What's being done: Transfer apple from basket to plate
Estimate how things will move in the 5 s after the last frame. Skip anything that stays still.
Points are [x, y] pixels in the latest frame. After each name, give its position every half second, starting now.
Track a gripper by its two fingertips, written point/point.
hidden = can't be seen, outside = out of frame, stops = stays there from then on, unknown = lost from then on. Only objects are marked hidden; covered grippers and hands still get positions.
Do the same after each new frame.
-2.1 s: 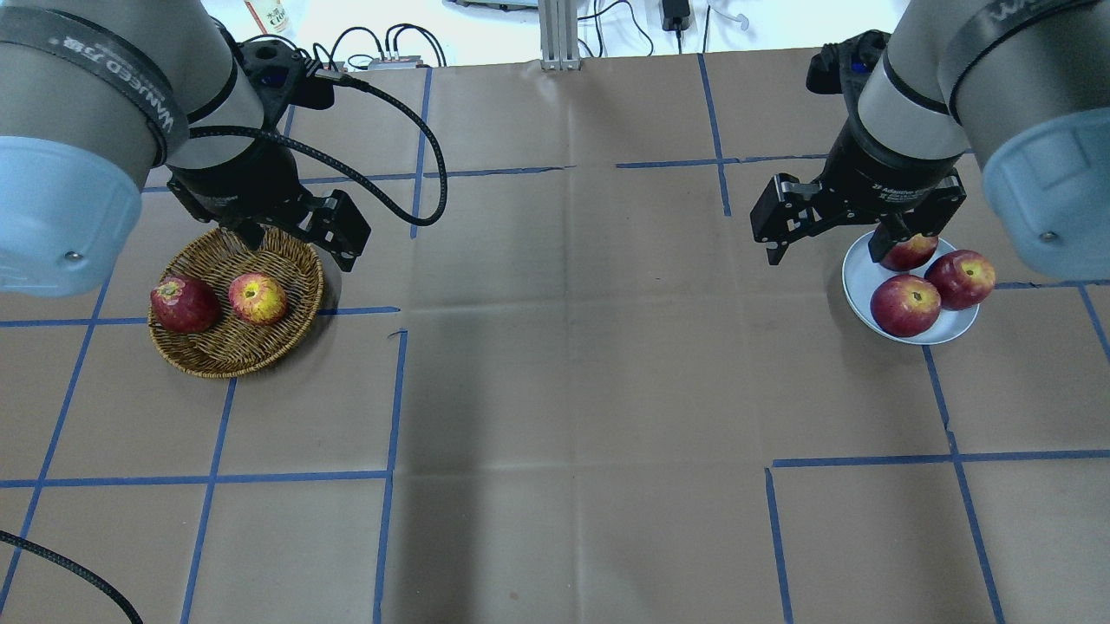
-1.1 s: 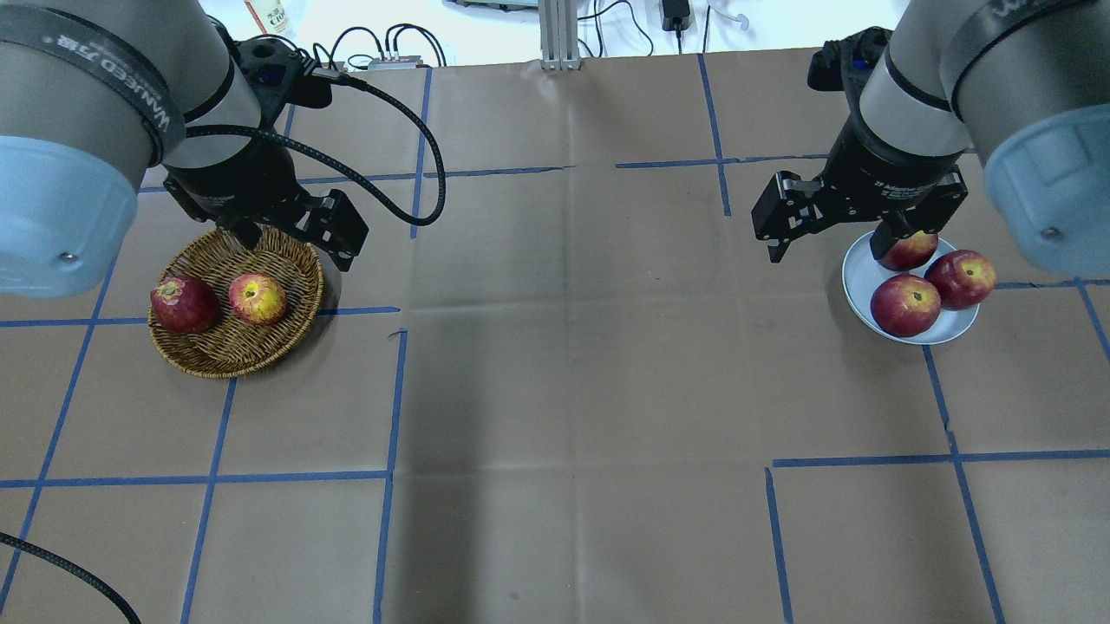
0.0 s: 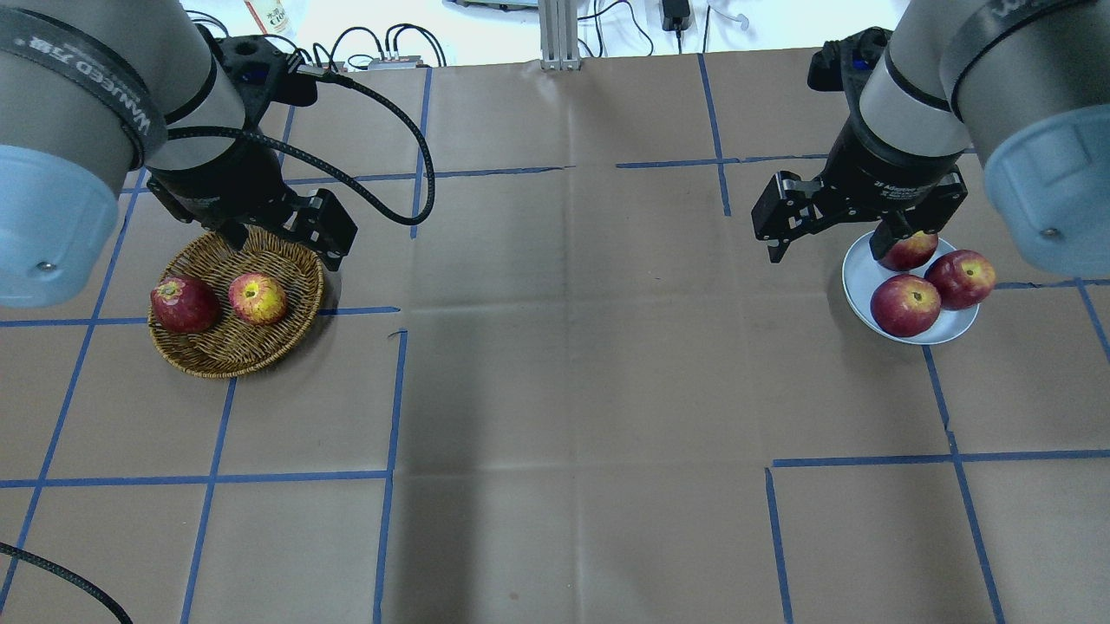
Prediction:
red-yellow apple: [257, 298] [257, 298] [257, 298] [257, 298] [256, 300] [256, 304] [256, 300] [294, 282] [430, 258] [533, 264] [558, 274]
robot's left gripper: [246, 245]/[334, 263] [254, 260]/[328, 279] [246, 241]/[299, 270] [240, 252]/[283, 280] [235, 272]/[277, 300] [247, 302]/[288, 328] [251, 301]/[282, 321] [273, 272]/[304, 288] [410, 251]/[448, 261] [522, 262]/[561, 269] [540, 276]/[577, 284]

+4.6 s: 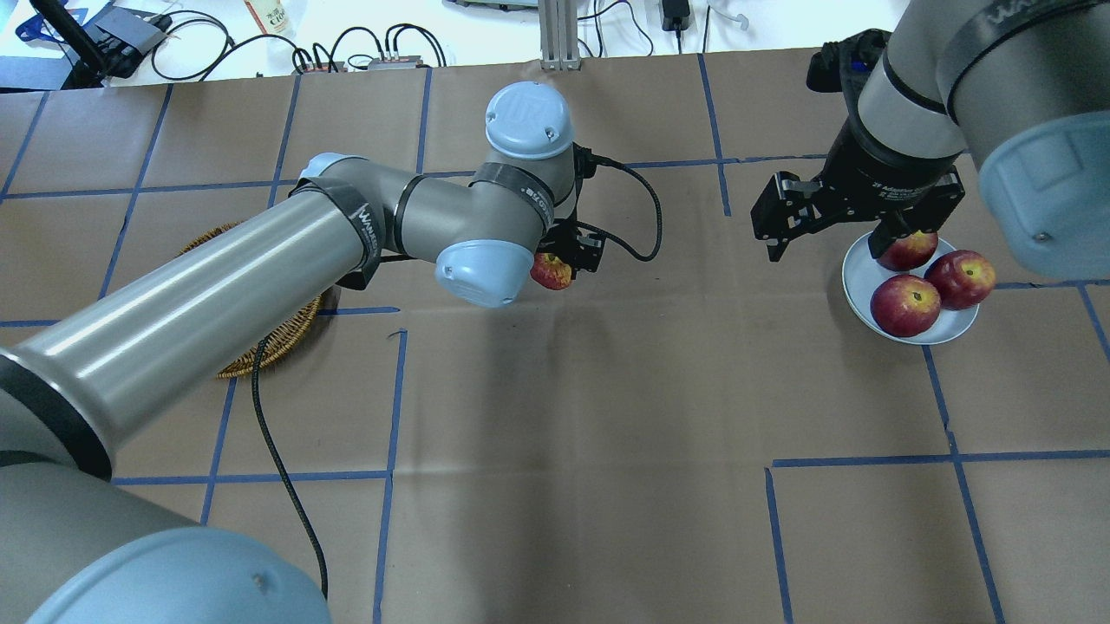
red-yellow apple: [553, 265] [559, 278] [567, 282] [569, 283] [569, 283] [569, 283] [569, 283] [569, 283] [569, 283] [572, 283] [574, 267]
robot's left gripper: [532, 265]/[570, 273] [540, 278]/[577, 286] [543, 283]/[584, 292] [533, 259]/[594, 272] [440, 211]/[518, 222] [261, 256]/[355, 250] [225, 268]/[320, 257] [232, 261]/[327, 258] stops
robot's right gripper: [776, 252]/[869, 249] [777, 243]/[870, 240] [780, 232]/[873, 229] [780, 234]/[873, 231] [763, 219]/[852, 217] [676, 190]/[756, 190] [588, 196]/[660, 199] [540, 237]/[605, 238] [546, 262]/[607, 259] [548, 279]/[606, 275] [558, 270]/[595, 268]

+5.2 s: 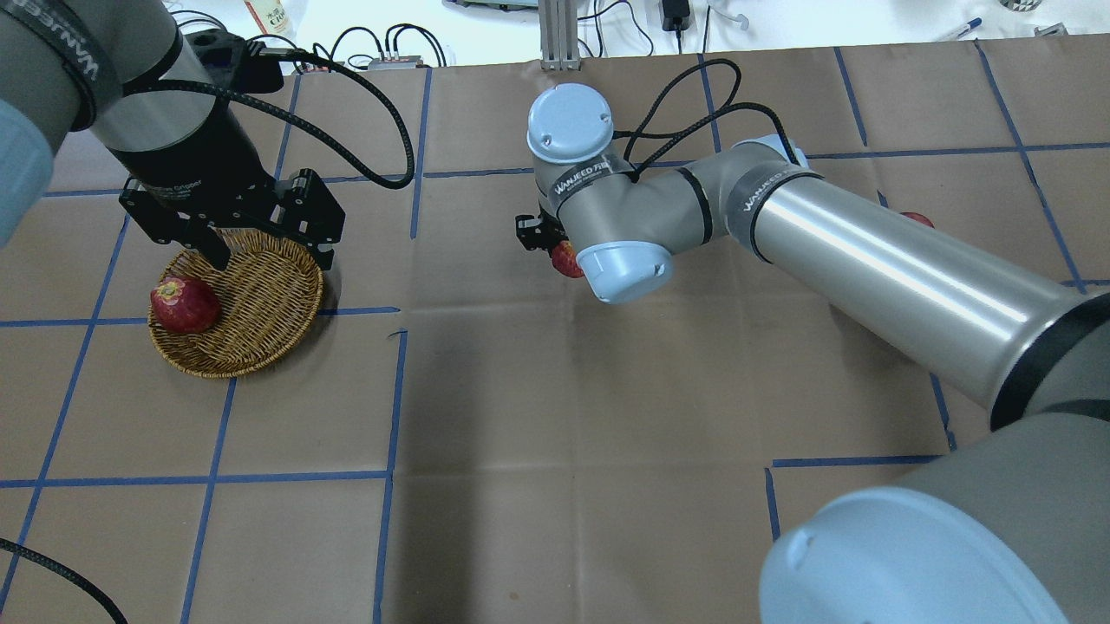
red-yellow apple: [574, 253] [670, 194] [809, 202] [955, 219] [962, 235] [956, 252] [944, 250] stops
robot's right gripper: [558, 249]/[595, 247] [628, 195]/[670, 192] [813, 185]/[857, 176] [930, 221]/[970, 211] [930, 253]/[969, 243] [926, 253]/[964, 243] [924, 238]/[988, 221] [928, 197]/[997, 180] [862, 188]/[946, 182] [780, 224]/[873, 222] [772, 235]/[865, 229]

